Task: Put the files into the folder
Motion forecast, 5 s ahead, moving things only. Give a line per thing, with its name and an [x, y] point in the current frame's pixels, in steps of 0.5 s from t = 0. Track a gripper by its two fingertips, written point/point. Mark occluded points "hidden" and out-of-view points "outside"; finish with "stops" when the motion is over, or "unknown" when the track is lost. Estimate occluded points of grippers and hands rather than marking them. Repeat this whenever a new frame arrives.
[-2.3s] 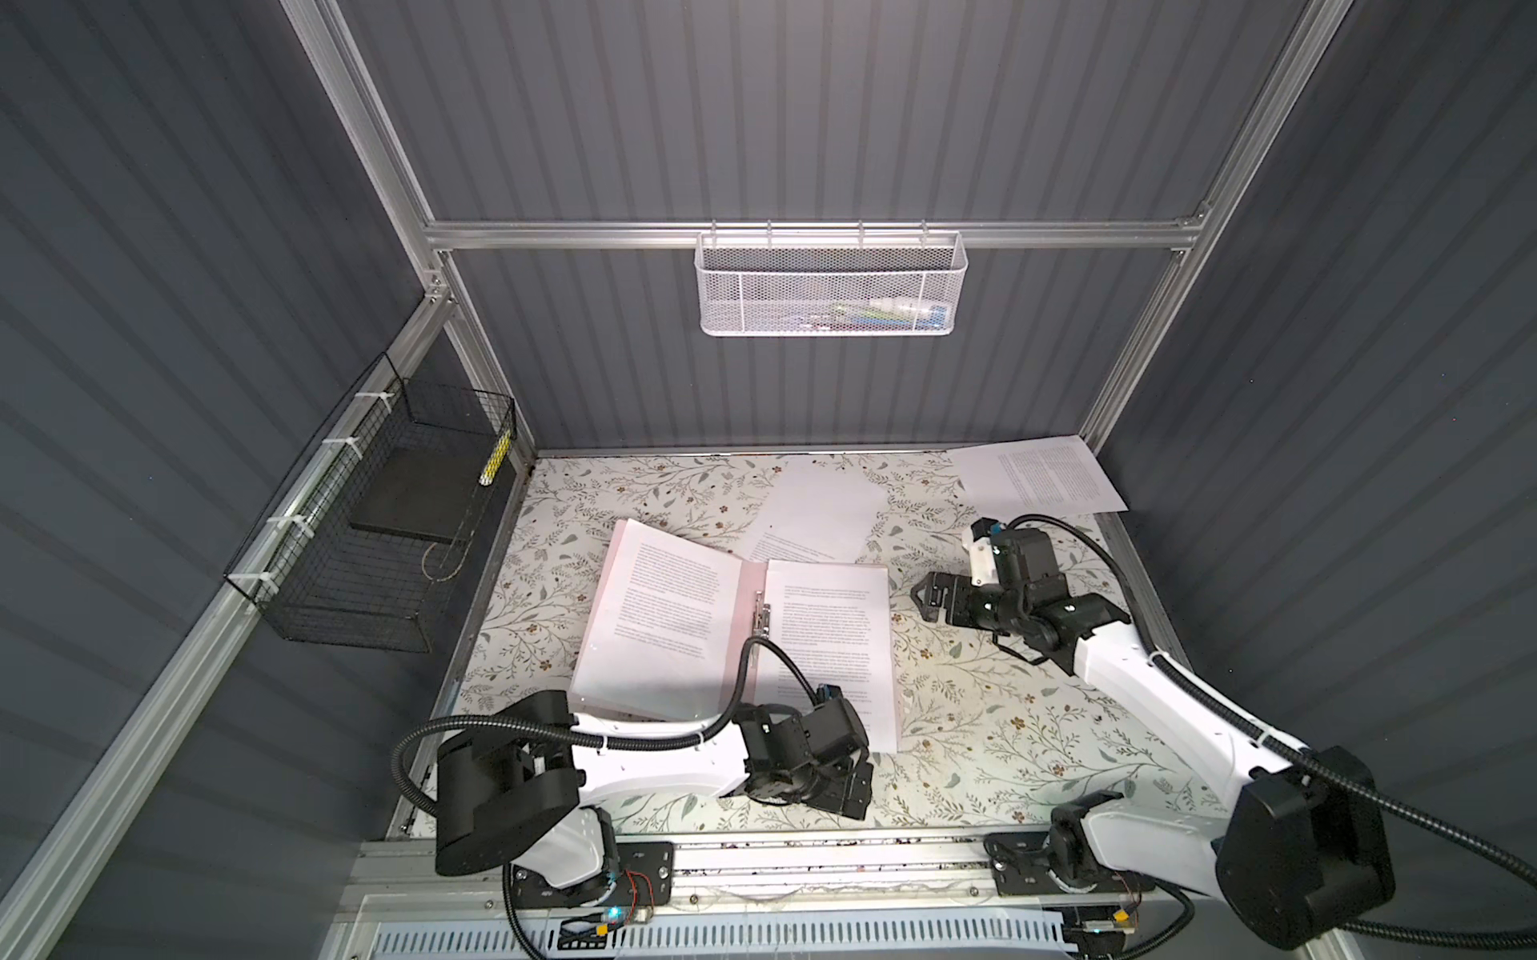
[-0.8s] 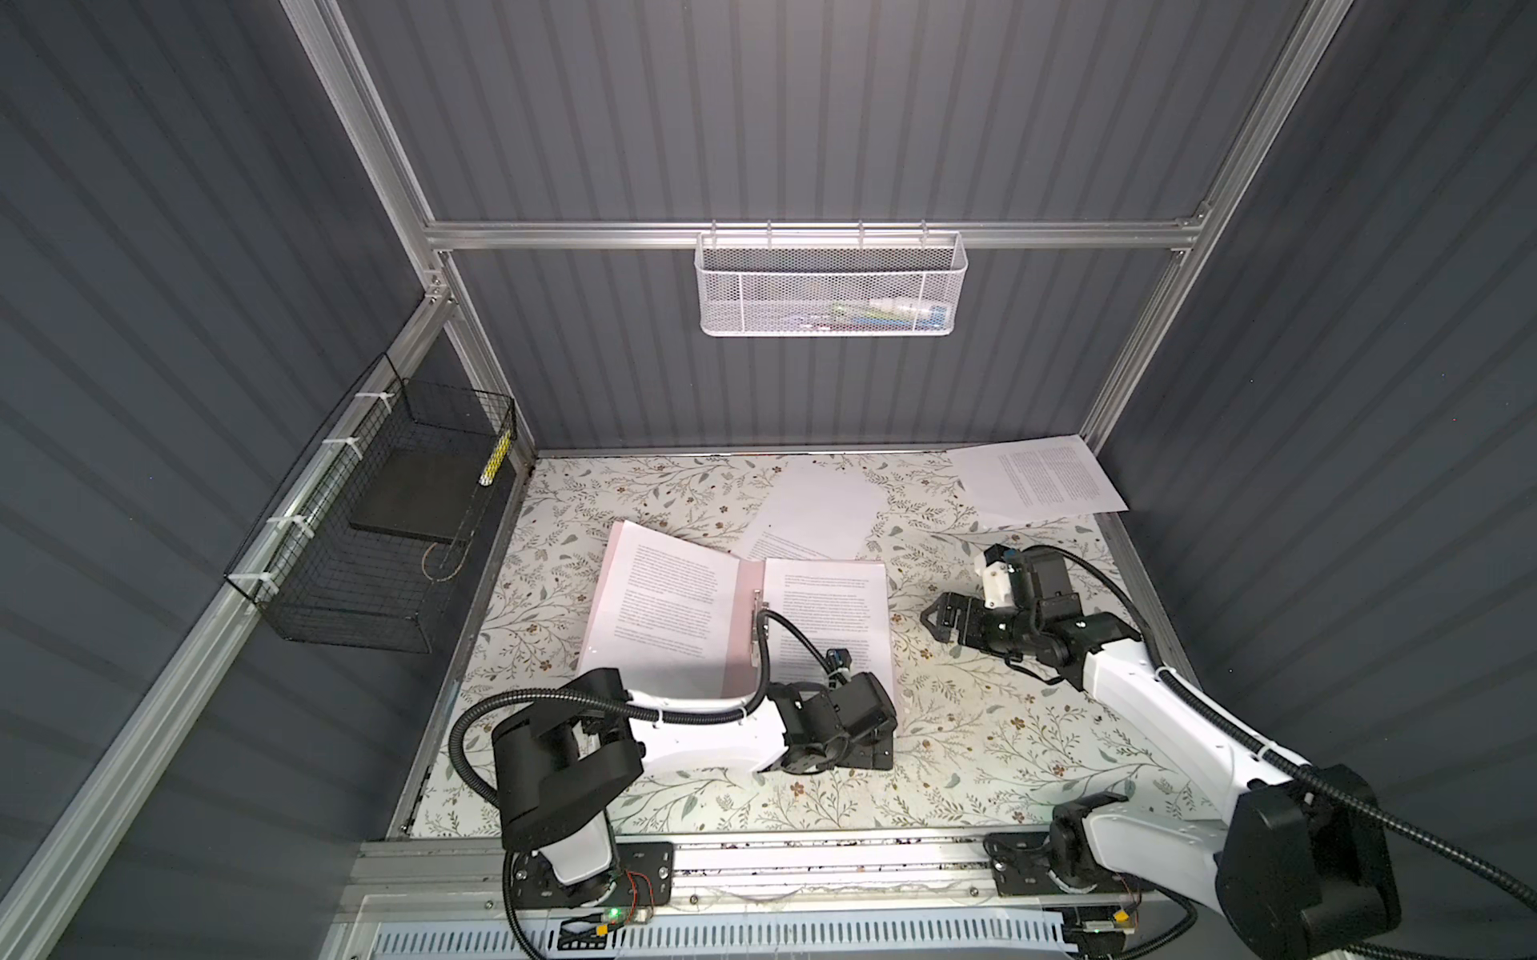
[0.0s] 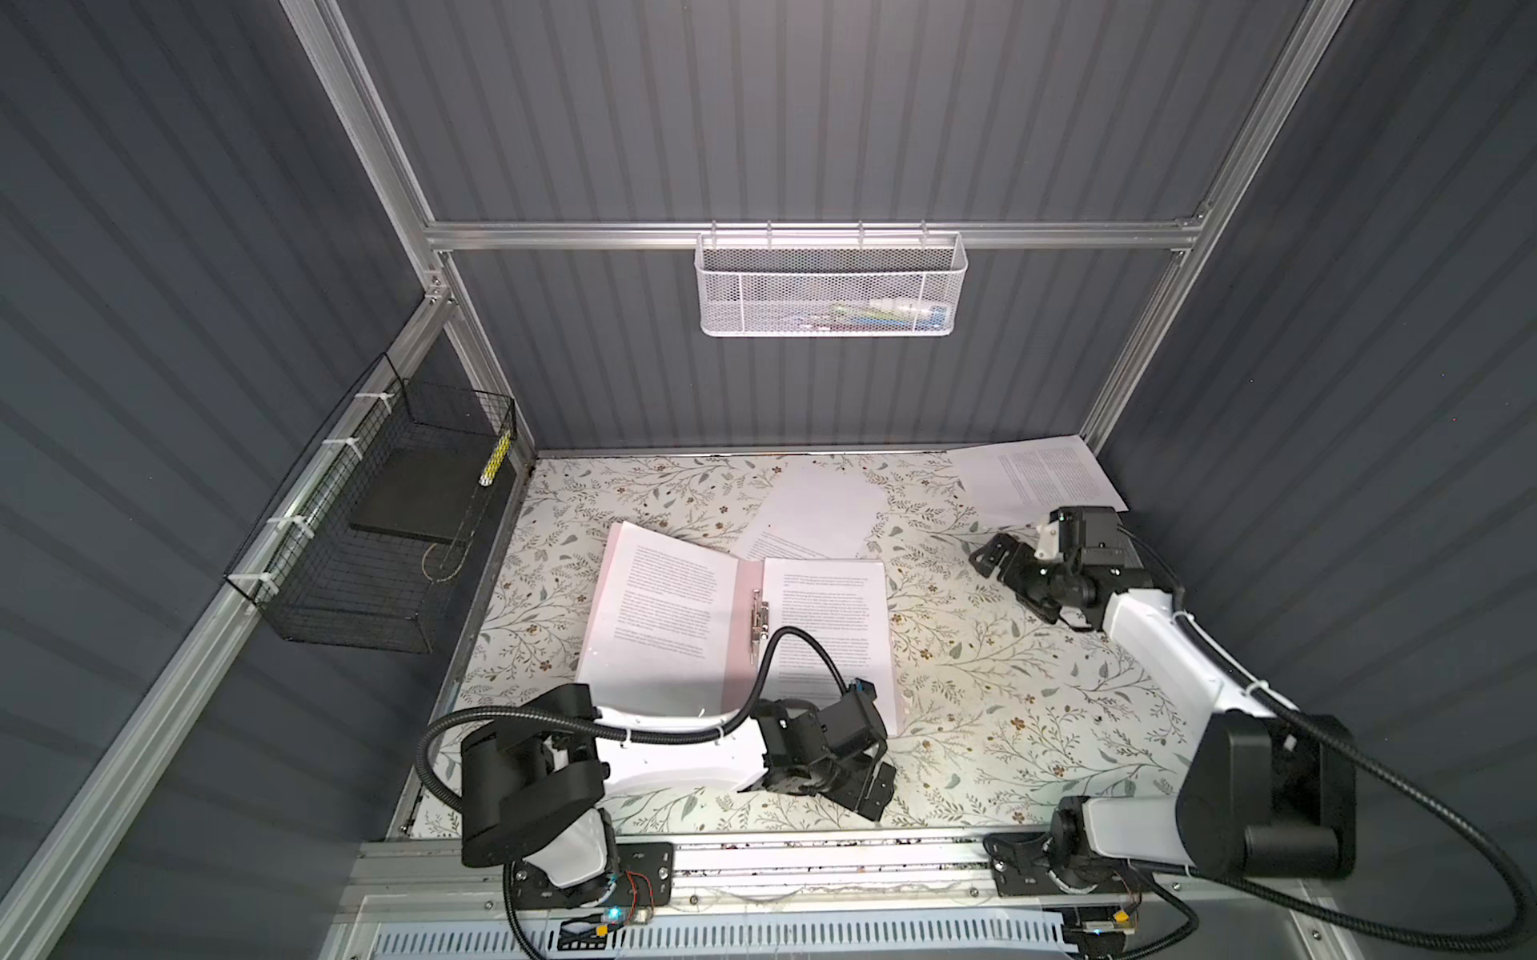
white sheet with dense text: [1035, 478] [1031, 479] [1033, 486] [1026, 499] [992, 553] [1004, 629] [1007, 629] [1006, 631] [1001, 634] [997, 634] [988, 629]
robot's left gripper: [831, 764]/[890, 792] [839, 687]/[898, 710] [823, 621]/[878, 632] [806, 576]/[858, 581] [795, 572]/[847, 577] [849, 559]/[898, 565] [938, 633]/[987, 647] [921, 643]/[972, 654] stops
robot's right gripper: [973, 558]/[1016, 587] [979, 478]/[1012, 512] [973, 462]/[997, 500] [974, 477]/[995, 519] [970, 564]/[990, 611] [996, 634]/[1021, 682] [1041, 590]/[1077, 633] [1073, 563]/[1113, 604] [1059, 573]/[1099, 611] [1052, 565]/[1094, 601] [1016, 571]/[1057, 604]

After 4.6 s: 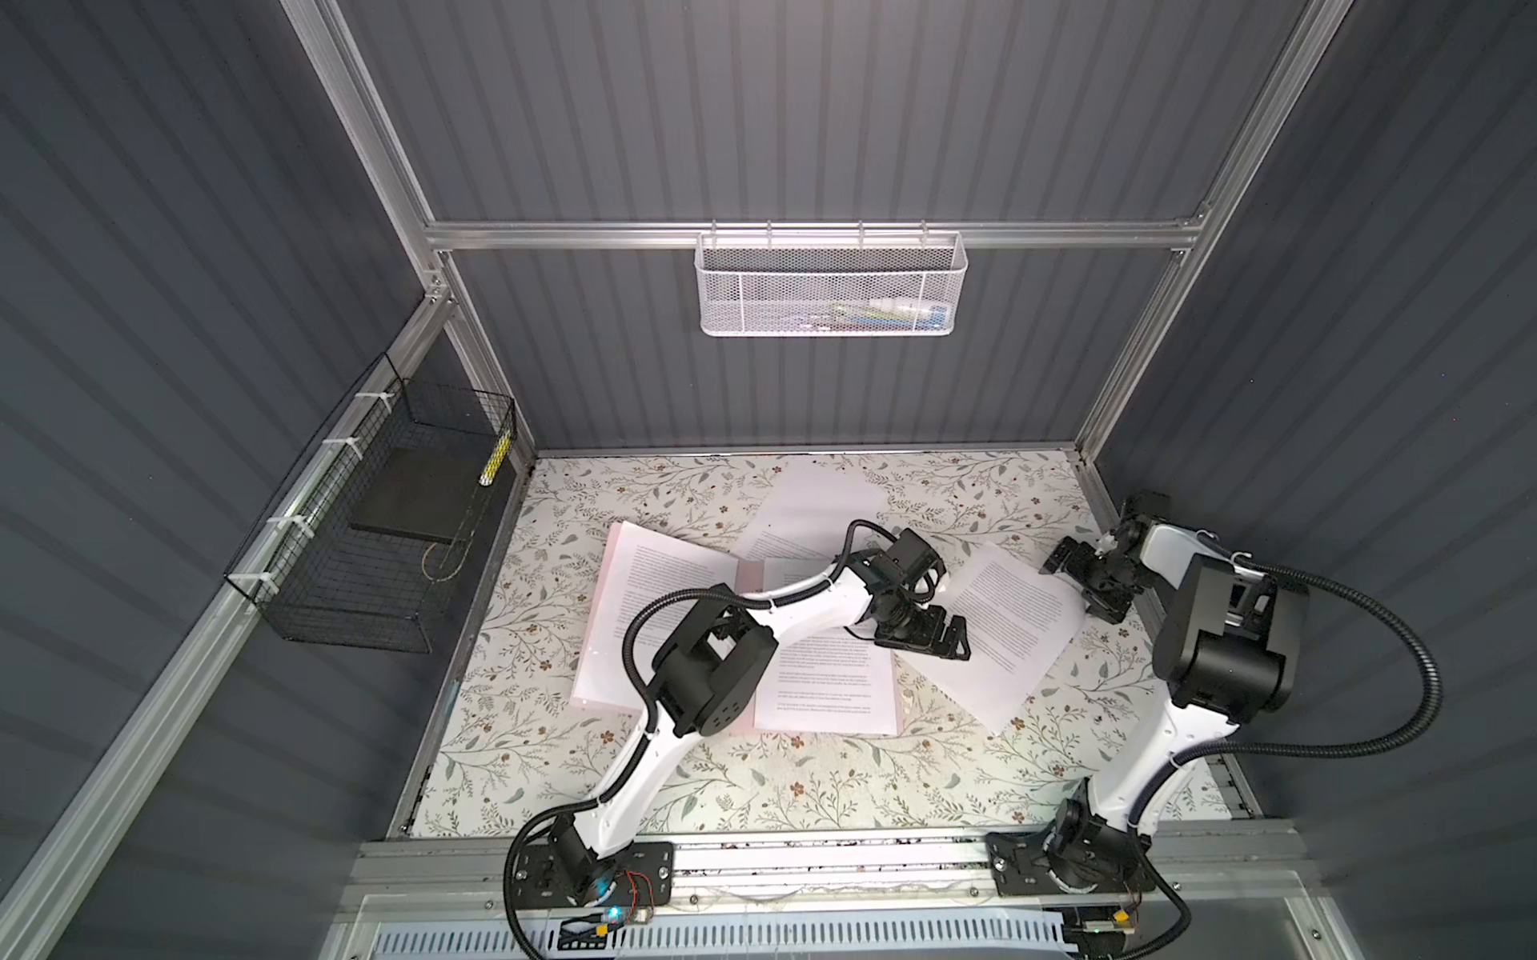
white sheet with dense text: [997, 634] [987, 628] [983, 623] [987, 613] [991, 599] [937, 546] [857, 581] [829, 623] [822, 639] stops
robot's left gripper: [918, 649]/[968, 658] [920, 652]/[970, 661] [922, 653]/[973, 661] [923, 653]/[973, 661] [933, 645]/[981, 650] [815, 535]/[870, 559] [714, 580]/[776, 609] [707, 590]/[769, 618] stops
robot's right gripper: [1046, 567]/[1089, 601] [1010, 574]/[1050, 608] [996, 578]/[1023, 617] [1009, 600]/[1016, 614] [1024, 596]/[1024, 596] [929, 520]/[929, 520] [867, 553]/[867, 553] [859, 627]/[859, 627] stops

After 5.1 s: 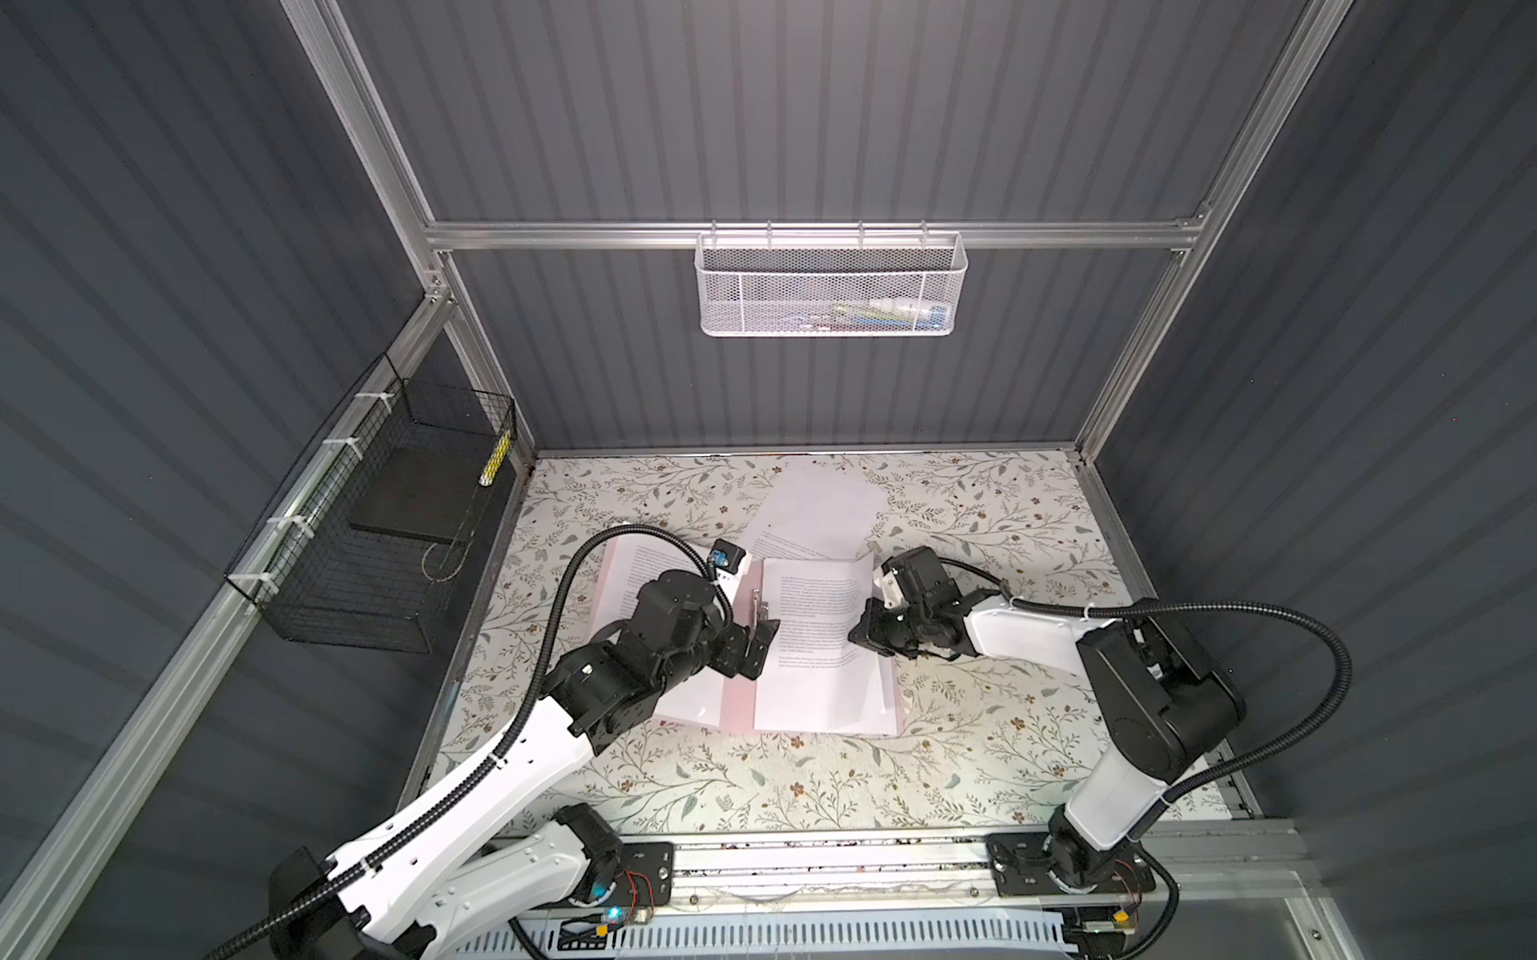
white sheet with little text: [812, 516] [812, 516] [812, 516] [812, 516] [812, 516] [878, 545] [945, 575] [976, 622] [990, 657] stops
robot's left gripper: [716, 594]/[776, 624] [717, 596]/[777, 625] [738, 592]/[797, 615] [788, 517]/[839, 515] [789, 531]/[836, 526] [847, 536]/[891, 534] [926, 572]/[969, 576] [962, 620]/[1005, 632] [965, 646]/[1012, 655] [963, 698]/[1014, 714] [948, 682]/[997, 696]
robot's right gripper: [850, 634]/[850, 634] [853, 632]/[876, 640] [892, 606]/[938, 616] [930, 597]/[973, 608] [940, 624]/[981, 636] [953, 615]/[994, 633] [972, 608]/[1012, 633] [1014, 550]/[1052, 585] [981, 530]/[1014, 565] [981, 557]/[1016, 593] [1015, 583]/[1050, 625]

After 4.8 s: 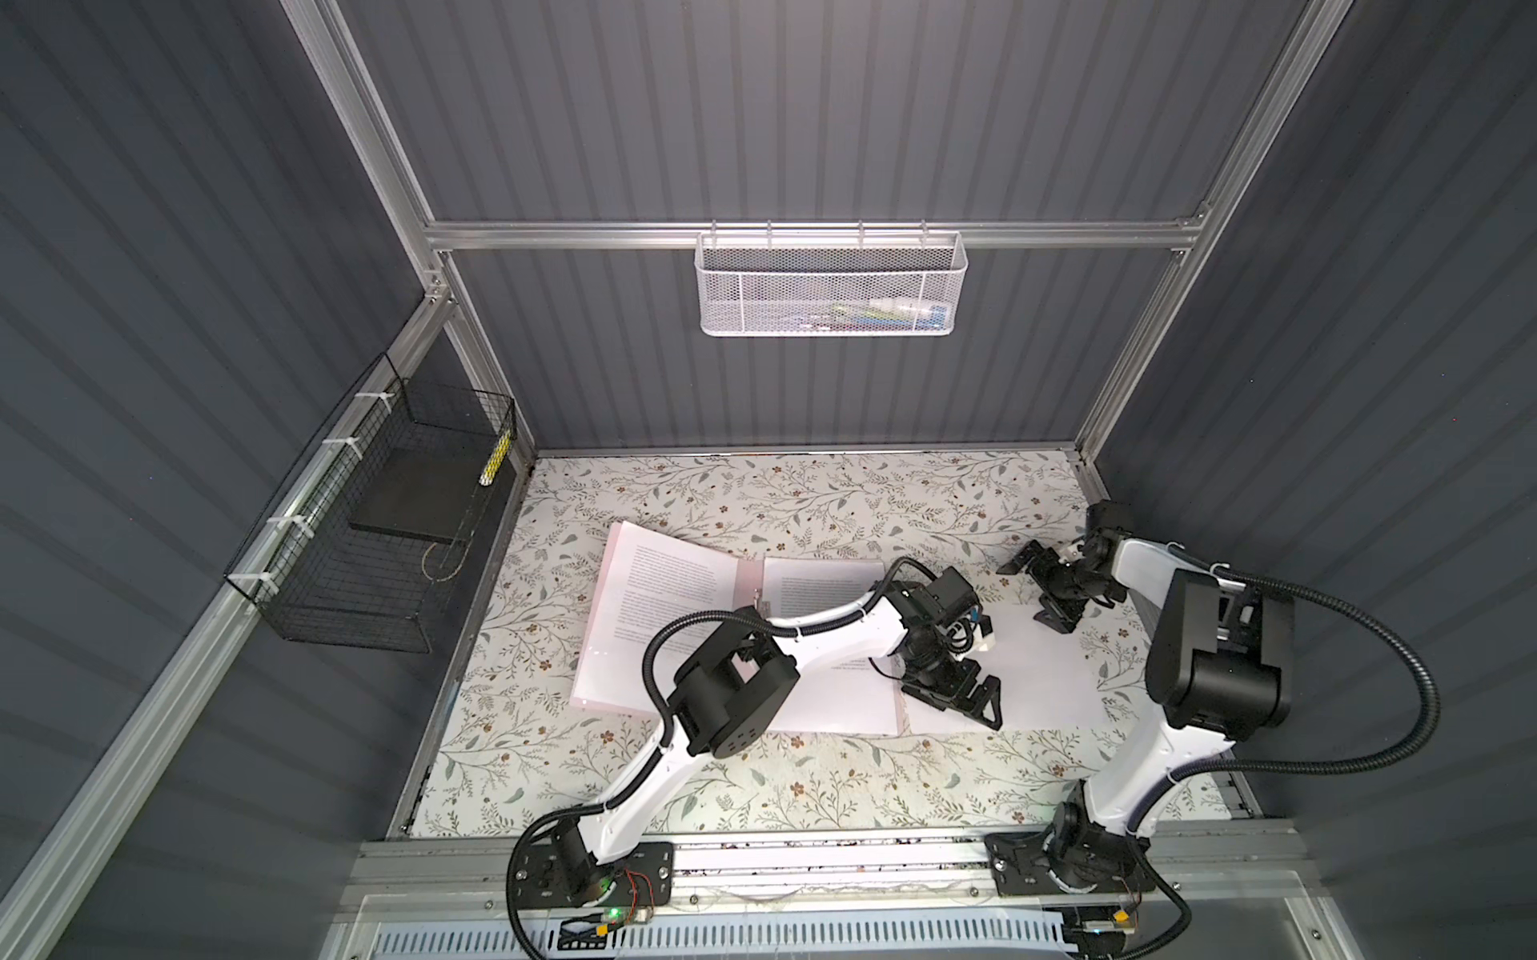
white sheet with little text: [999, 667] [999, 653] [978, 646] [970, 643] stops
robot's left gripper: [946, 706]/[996, 724] [934, 617]/[981, 625] [912, 586]/[958, 589] [965, 634]/[1020, 645] [956, 705]/[1010, 726] [931, 705]/[982, 734] stops
robot's right gripper: [1002, 569]/[1035, 609] [1021, 611]/[1056, 656] [1033, 618]/[1066, 668] [1020, 538]/[1053, 577] [991, 513]/[1028, 545] [968, 521]/[1009, 544] [956, 547]/[1003, 562] [950, 561]/[997, 577] [950, 585]/[988, 615] [963, 600]/[990, 632] [983, 615]/[1002, 632]

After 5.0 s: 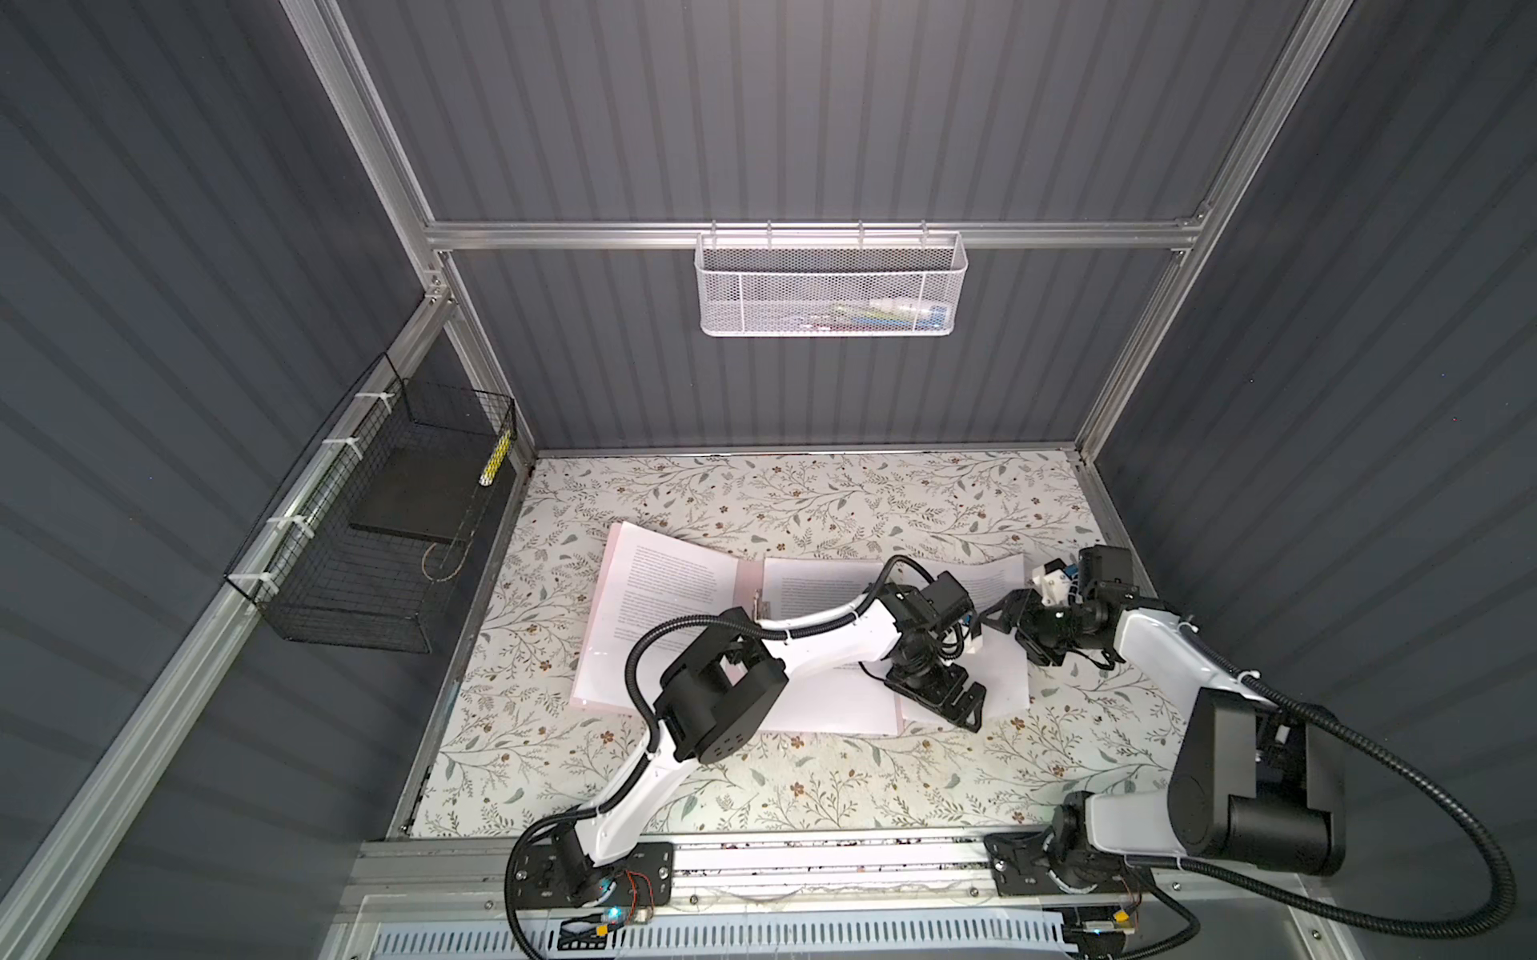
white sheet with little text: [961, 643] [958, 643] [1016, 590] [866, 550] [828, 606] [826, 633] [824, 642] stops
robot's left gripper: [924, 699]/[974, 726] [927, 696]/[976, 722] [856, 554]/[916, 591] [682, 623]/[750, 651] [661, 624]/[730, 649] [641, 621]/[712, 642] [677, 634]/[742, 662] [686, 639]/[750, 669] stops
robot's right gripper: [982, 615]/[1002, 632] [998, 629]/[998, 630] [1016, 568]/[1016, 568] [843, 558]/[843, 558] [867, 574]/[867, 574] [861, 614]/[862, 614] [860, 633]/[860, 633] stops

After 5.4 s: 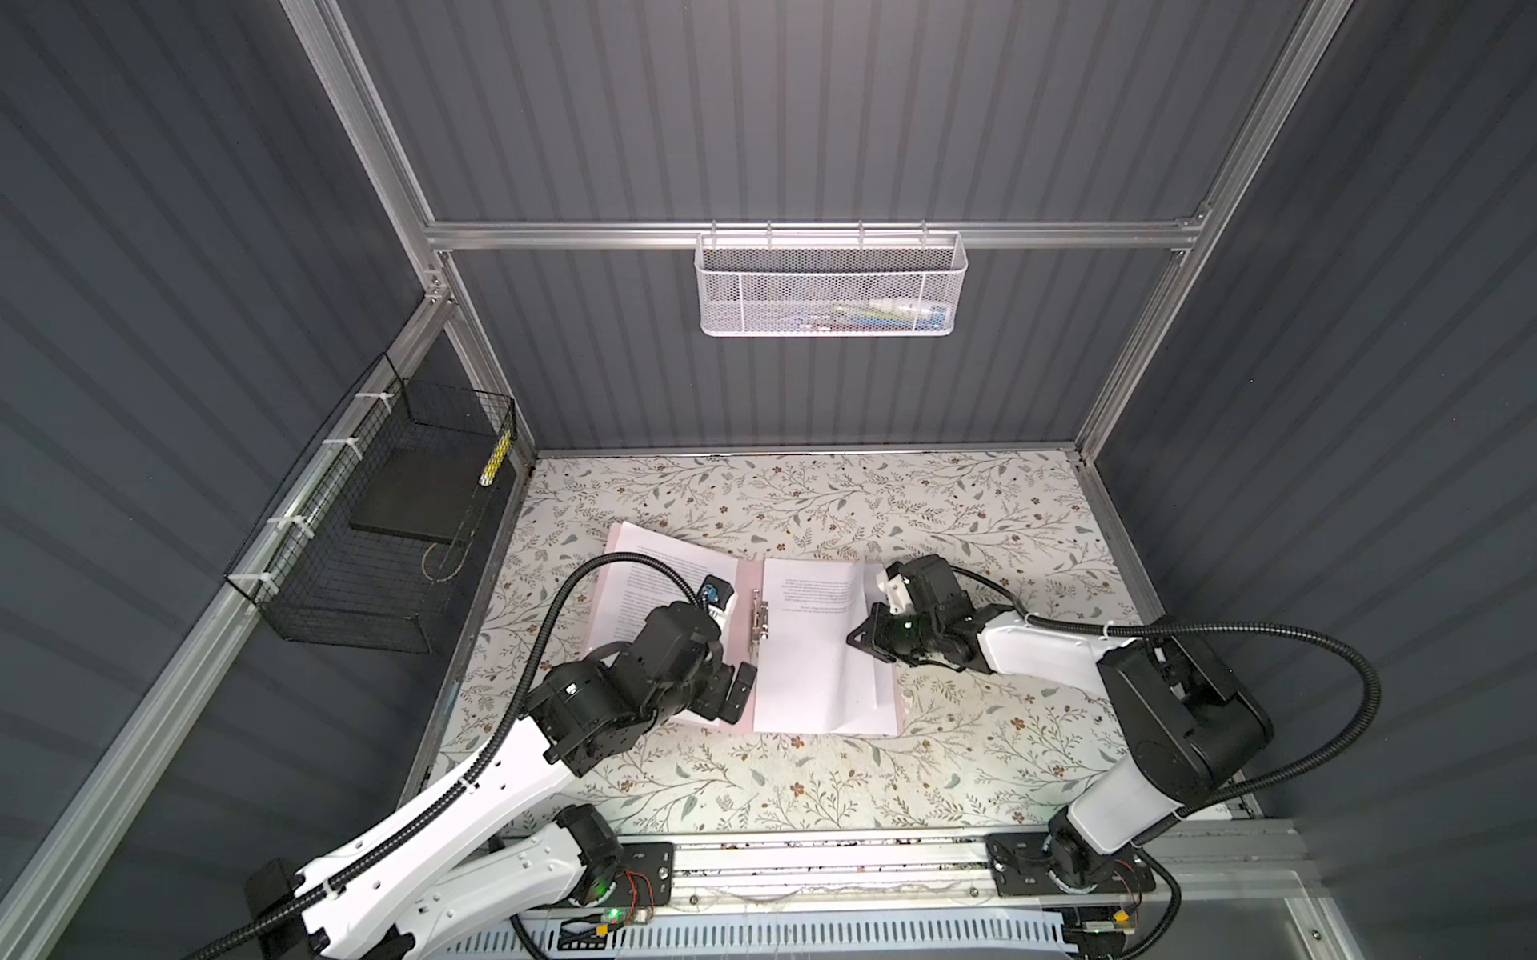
pink folder: [740, 636] [740, 636] [740, 636] [740, 636] [744, 636] [765, 634] [786, 632] [802, 631] stops
white sheet with little text: [819, 646] [823, 646] [826, 646] [826, 646] [830, 645] [849, 642] [868, 639] [884, 636] stops
robot's left gripper: [690, 641]/[752, 672] [688, 640]/[750, 670] [661, 634]/[729, 652] [590, 599]/[656, 582] [576, 619]/[633, 592] [616, 629]/[666, 600] [678, 628]/[724, 605] [672, 640]/[721, 619] stops
robot's right gripper: [849, 637]/[849, 637] [846, 633]/[865, 641] [862, 628]/[895, 638] [874, 618]/[917, 630] [872, 629]/[910, 643] [882, 616]/[916, 635] [940, 570]/[982, 591] [818, 575]/[849, 578] [785, 576]/[811, 579] [780, 575]/[805, 579] [781, 559]/[805, 562]

